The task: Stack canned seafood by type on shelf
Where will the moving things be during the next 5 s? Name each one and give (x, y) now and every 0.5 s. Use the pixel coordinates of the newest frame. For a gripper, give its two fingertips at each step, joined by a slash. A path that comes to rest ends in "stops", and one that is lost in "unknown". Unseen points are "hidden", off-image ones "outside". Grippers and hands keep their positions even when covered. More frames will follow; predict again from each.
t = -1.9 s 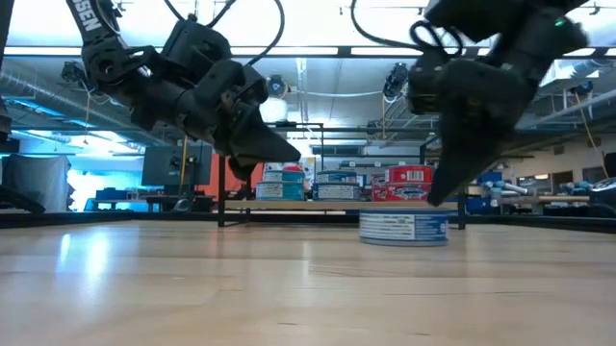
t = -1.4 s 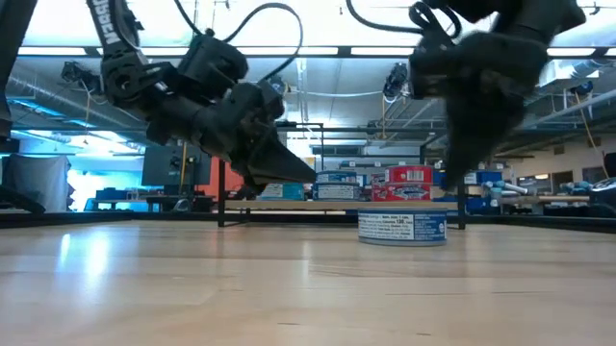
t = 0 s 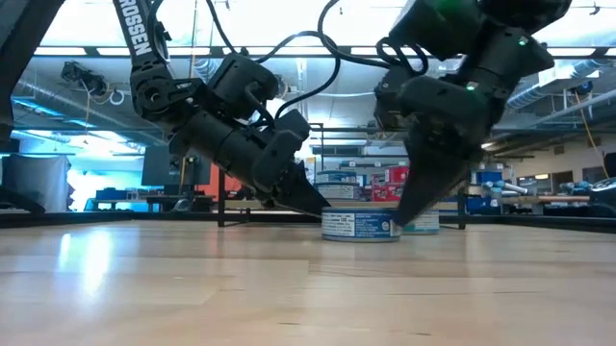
blue seafood can: (361, 225) (347, 207) (338, 198) (340, 199) (335, 199) (336, 199) (338, 199) (340, 199) (339, 199) (338, 195) (337, 185)
robot's left gripper: (335, 216)/(335, 216) (333, 219)/(333, 219) (336, 217)/(336, 217) (335, 218)/(335, 218) (309, 210)/(309, 210) (272, 201)/(272, 201) (251, 205)/(251, 205) stops
robot's right gripper: (402, 225)/(402, 225) (364, 188)/(364, 188) (343, 155)/(344, 156) (334, 151)/(334, 151) (332, 135)/(332, 136) (353, 105)/(355, 111) (331, 70)/(330, 79) (366, 107)/(352, 119) (351, 143)/(332, 148) (358, 174)/(334, 175) (350, 178)/(337, 178)

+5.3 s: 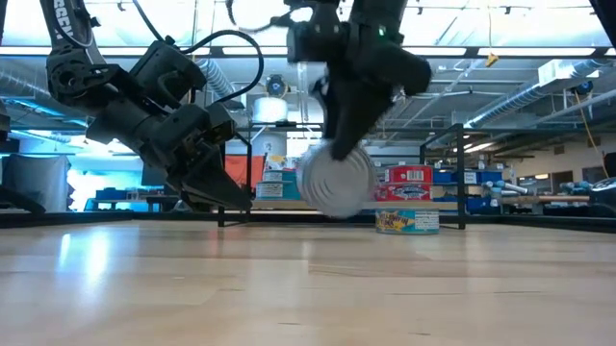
blue seafood can: (336, 179) (322, 120) (323, 128) (329, 153) (332, 160) (334, 163) (334, 164) (335, 165) (335, 169) (335, 174) (335, 174)
robot's left gripper: (249, 207)/(249, 207) (256, 201)/(256, 200) stops
robot's right gripper: (342, 161)/(331, 160) (330, 102)/(326, 96) (326, 121)/(323, 113) (336, 153)/(332, 143) (338, 161)/(333, 149) (337, 163)/(333, 150) (336, 160)/(332, 147) (342, 164)/(337, 151) (344, 167)/(341, 154) (330, 145)/(333, 141) (330, 149)/(331, 149)

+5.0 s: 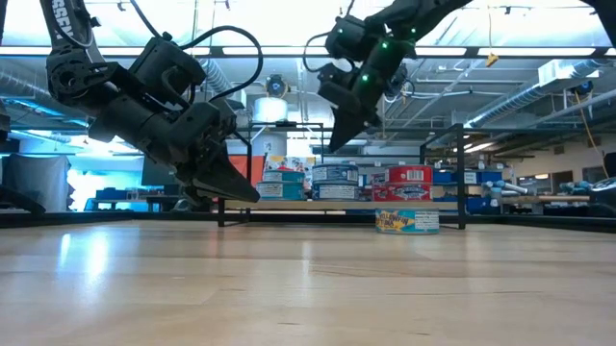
teal yellowfin tuna can: (407, 221) (407, 221) (407, 221) (403, 223) (398, 225) (398, 225) (393, 225) (369, 226) (357, 226) (374, 229) (384, 231)
robot's left gripper: (258, 199)/(258, 199) (258, 199)/(258, 199) (266, 186)/(266, 186) (274, 170)/(274, 170) (312, 156)/(312, 156) (366, 202)/(366, 202) (364, 205)/(364, 205) (344, 219)/(344, 218) (330, 223)/(330, 223) (346, 220)/(346, 220) (366, 215)/(366, 215)
robot's right gripper: (330, 149)/(331, 149) (335, 130)/(335, 130) (407, 179)/(407, 179) (421, 210)/(422, 211) (419, 145)/(419, 145) (501, 177)/(501, 177) (443, 191)/(443, 191) (408, 201)/(408, 201) (406, 183)/(406, 183) (442, 168)/(442, 168) (474, 209)/(473, 209)

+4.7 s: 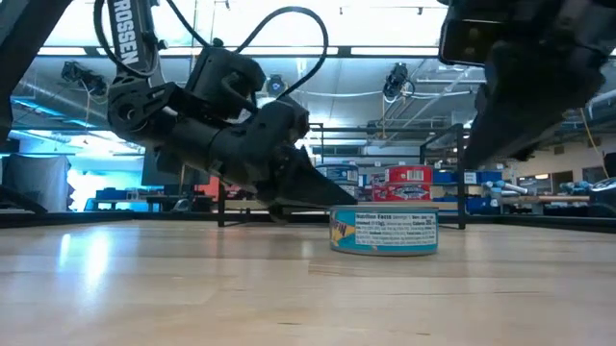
teal yellowfin tuna can: (384, 231) (384, 231) (368, 209) (354, 190) (351, 195) (357, 195) (364, 195) (370, 195) (374, 195) (356, 197) (362, 196)
robot's left gripper: (355, 205)/(355, 205) (367, 220)/(367, 220) (364, 226)/(364, 226) (362, 229)/(362, 229) (364, 226)/(364, 226) (363, 220)/(363, 220) (350, 147)/(350, 147) (331, 108)/(332, 100) (316, 120)/(319, 98) (316, 159)/(321, 139) (315, 160)/(320, 140)
robot's right gripper: (467, 165)/(467, 165) (453, 228)/(452, 228) (401, 200)/(401, 201) (369, 149)/(369, 150) (357, 136)/(357, 138) (356, 107)/(357, 109) (437, 115)/(437, 117) (396, 142)/(396, 145) (391, 137)/(392, 148) (382, 152)/(390, 166) (407, 159)/(408, 165)

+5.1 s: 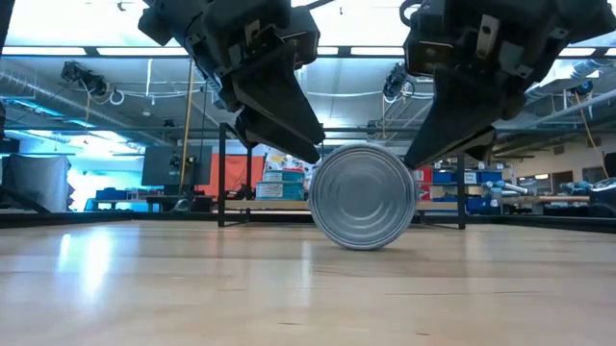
teal yellowfin tuna can: (363, 196) (355, 197) (347, 197) (351, 198) (346, 202) (322, 210) (305, 217) (291, 224) (290, 225) (340, 228) (352, 229)
robot's left gripper: (315, 160)/(320, 140) (318, 170)/(324, 153) (326, 171)/(326, 156) (339, 126)/(339, 125) (328, 178)/(328, 177) (346, 163)/(346, 162) (335, 170)/(335, 170) (287, 174)/(287, 174) (265, 214)/(265, 214) (299, 205)/(300, 205) (313, 201)/(313, 201)
robot's right gripper: (410, 164)/(411, 166) (406, 167)/(407, 171) (392, 189)/(394, 191) (384, 144)/(385, 147) (368, 149)/(369, 151) (412, 189)/(413, 190) (397, 165)/(399, 168) (378, 138)/(379, 140) (347, 108)/(347, 109) (355, 118)/(355, 119) (375, 148)/(375, 149)

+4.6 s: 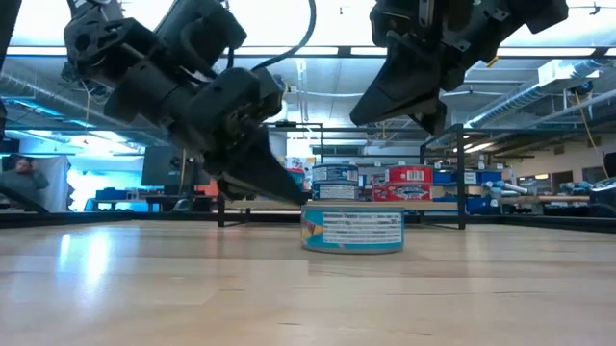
teal yellowfin tuna can: (352, 229) (352, 229) (352, 229) (351, 229) (348, 229) (348, 228) (341, 216) (333, 199) (337, 195) (343, 197) (352, 197)
robot's left gripper: (304, 203)/(304, 203) (318, 199)/(318, 199) (339, 213)/(339, 213) (336, 222)/(336, 222) (334, 225)/(334, 225) (334, 225)/(334, 225) (337, 233)/(337, 233) (334, 237)/(334, 237) (331, 227)/(331, 227) (323, 235)/(323, 235) (287, 229)/(288, 224)
robot's right gripper: (355, 120)/(356, 121) (388, 156)/(388, 157) (400, 151)/(399, 152) (388, 204)/(387, 204) (359, 193)/(359, 194) (371, 193)/(371, 194) (352, 212)/(352, 213) (308, 164)/(309, 165) (309, 154)/(309, 154) (307, 157)/(308, 158) (308, 118)/(308, 119)

